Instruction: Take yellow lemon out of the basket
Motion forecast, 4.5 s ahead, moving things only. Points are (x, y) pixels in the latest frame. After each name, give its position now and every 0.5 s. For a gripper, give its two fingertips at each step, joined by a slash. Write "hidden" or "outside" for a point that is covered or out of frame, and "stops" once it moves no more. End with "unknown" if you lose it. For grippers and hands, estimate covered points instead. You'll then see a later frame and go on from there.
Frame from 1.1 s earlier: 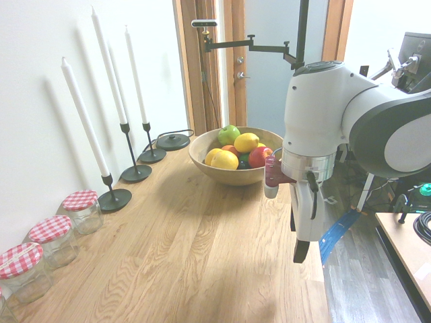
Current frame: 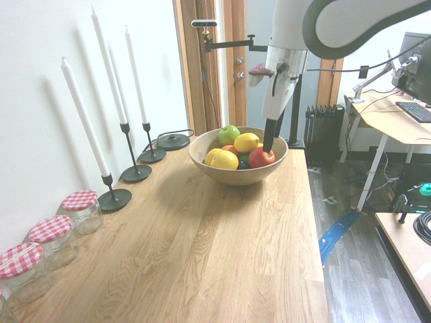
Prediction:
yellow lemon: (246, 143) (246, 143) (246, 143) (246, 143) (244, 141) (244, 141) (242, 133) (222, 105) (218, 184) (198, 239)
gripper: (274, 134)/(266, 147) (265, 116)/(257, 125) (253, 115)/(247, 124) (251, 126)/(245, 135) (251, 136)/(245, 146) (248, 137)/(243, 147) (245, 130)/(242, 135) (226, 104)/(222, 110) (221, 177)/(217, 191) (202, 229)/(195, 246)

